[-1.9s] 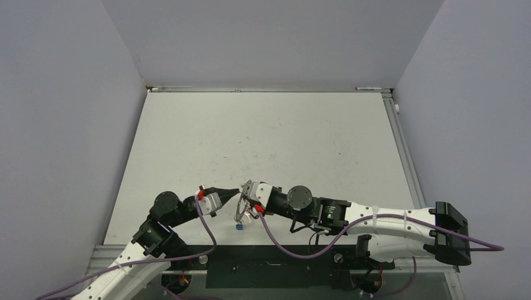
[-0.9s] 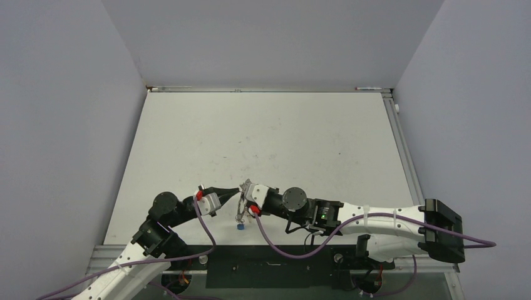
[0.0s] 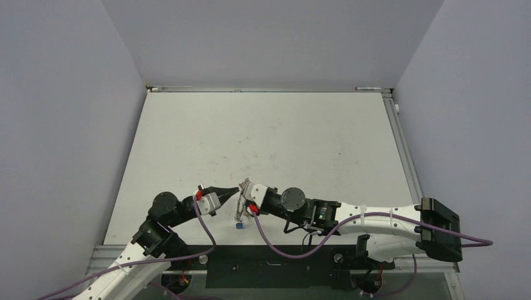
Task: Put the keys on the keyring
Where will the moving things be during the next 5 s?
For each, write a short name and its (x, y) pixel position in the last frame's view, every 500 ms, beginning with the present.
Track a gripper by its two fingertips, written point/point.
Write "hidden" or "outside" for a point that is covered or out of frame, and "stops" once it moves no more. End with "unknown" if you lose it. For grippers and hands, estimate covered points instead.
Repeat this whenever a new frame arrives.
metal keyring with keys and blue tag: (242, 205) (244, 204) (248, 204) (254, 205) (258, 205) (256, 214) (256, 216) (256, 215) (255, 217) (252, 215) (250, 213)
robot's left gripper: (238, 188)/(239, 189) (239, 188)/(240, 190) (238, 186)/(240, 193) (236, 183)/(240, 196) (244, 189)/(245, 199) (251, 195)/(252, 203) (254, 199)/(254, 205) (255, 201)/(255, 204) (253, 200)/(253, 202) (248, 197)/(248, 199) (246, 197)/(246, 199)
robot's right gripper: (243, 192)/(244, 189) (244, 191)/(245, 188) (248, 192)/(248, 190) (254, 194)/(255, 191) (259, 195)/(259, 192) (257, 202)/(257, 199) (256, 206)/(256, 203) (256, 206)/(256, 203) (254, 211)/(255, 194) (259, 199)/(261, 185) (250, 203)/(250, 192)

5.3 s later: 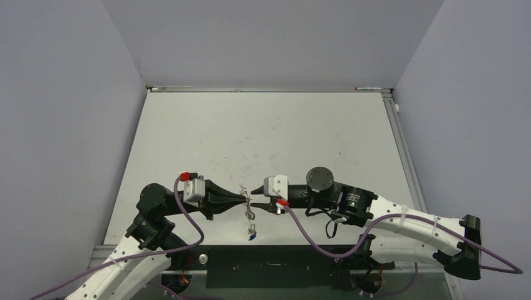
robot's left gripper: (246, 197)/(246, 199) (246, 197)/(246, 199) (246, 197)/(246, 199) (245, 196)/(245, 198) (242, 192)/(243, 194) (241, 191)/(241, 193) stops
robot's right gripper: (250, 204)/(251, 193) (250, 203)/(250, 194) (249, 201)/(249, 196) (251, 198)/(251, 195) (249, 196)/(249, 193) (248, 205)/(251, 190) (245, 200)/(246, 188) (242, 200)/(243, 190) (241, 198)/(242, 192) (241, 195)/(242, 192) (251, 194)/(252, 191)

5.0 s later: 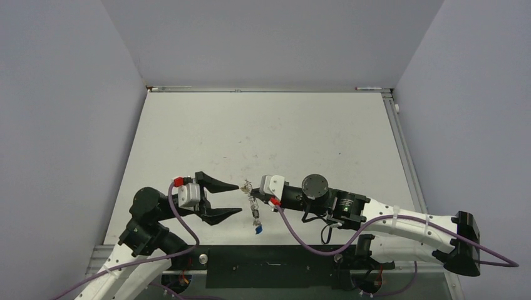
robot's left gripper: (239, 187)/(242, 207) (248, 190)/(249, 205) (249, 190)/(251, 199) (253, 192)/(254, 198) (254, 193)/(254, 198) (256, 197)/(256, 199) (254, 195)/(254, 197) stops
robot's right gripper: (251, 194)/(251, 191) (257, 193)/(258, 191) (258, 197)/(259, 194) (258, 197)/(258, 195) (257, 198)/(257, 196) (257, 199)/(257, 197) (256, 201)/(259, 186) (265, 194)/(270, 181) (260, 195)/(262, 188) (255, 194)/(256, 187) (259, 193)/(261, 185)

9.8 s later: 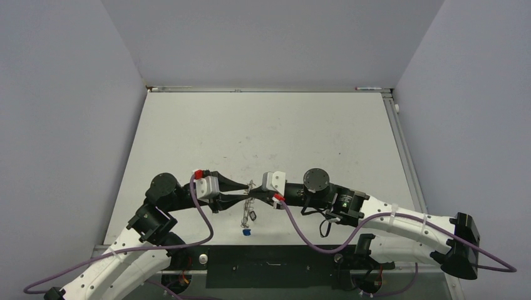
metal keyring with keys and blue tag: (249, 209) (255, 193) (251, 174) (263, 193) (256, 214) (251, 208) (252, 208) (256, 211) (257, 209) (256, 210) (252, 211)
robot's left gripper: (248, 187)/(250, 194) (244, 181)/(247, 197) (232, 171)/(239, 185) (236, 172)/(242, 185) (244, 180)/(247, 193) (251, 191)/(252, 199) (253, 193)/(254, 201) (253, 191)/(255, 201) stops
robot's right gripper: (249, 194)/(249, 191) (254, 177)/(255, 174) (251, 161)/(252, 158) (272, 180)/(272, 178) (259, 194)/(259, 192) (258, 198)/(258, 195) stops

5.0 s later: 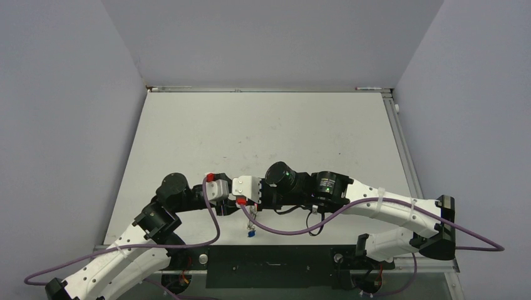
metal keyring with keys and blue tag: (252, 211) (251, 210) (254, 211) (249, 207) (243, 204) (238, 204) (244, 205) stops
robot's left gripper: (251, 190)/(253, 201) (253, 192)/(254, 199) (253, 195)/(253, 197) (249, 192)/(249, 194) (237, 185)/(237, 187) (233, 187)/(233, 189) (239, 189)/(239, 192) stops
robot's right gripper: (255, 199)/(255, 196) (254, 198)/(254, 196) (254, 199)/(254, 196) (253, 196)/(254, 183) (254, 188)/(257, 175) (246, 194)/(249, 179) (248, 198)/(249, 186) (244, 197)/(245, 188) stops

